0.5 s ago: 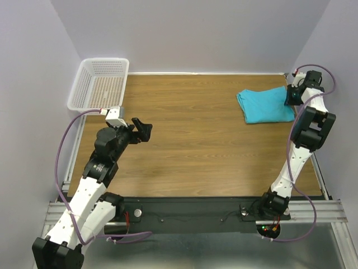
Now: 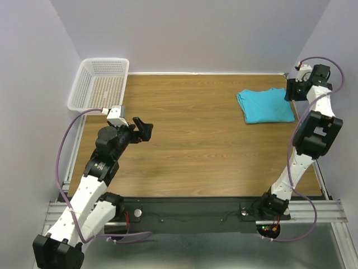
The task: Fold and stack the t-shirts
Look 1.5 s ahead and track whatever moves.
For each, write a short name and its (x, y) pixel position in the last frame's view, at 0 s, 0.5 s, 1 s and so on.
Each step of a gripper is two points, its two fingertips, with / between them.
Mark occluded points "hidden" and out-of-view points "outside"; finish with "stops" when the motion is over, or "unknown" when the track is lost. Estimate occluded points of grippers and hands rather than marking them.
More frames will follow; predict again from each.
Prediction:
left gripper: (134, 118)/(152, 125) (132, 107)/(146, 117) (124, 105)/(136, 114) (119, 110)/(133, 117)
right gripper: (285, 99)/(288, 101) (277, 111)/(282, 116) (278, 121)/(284, 126) (286, 124)/(296, 129)

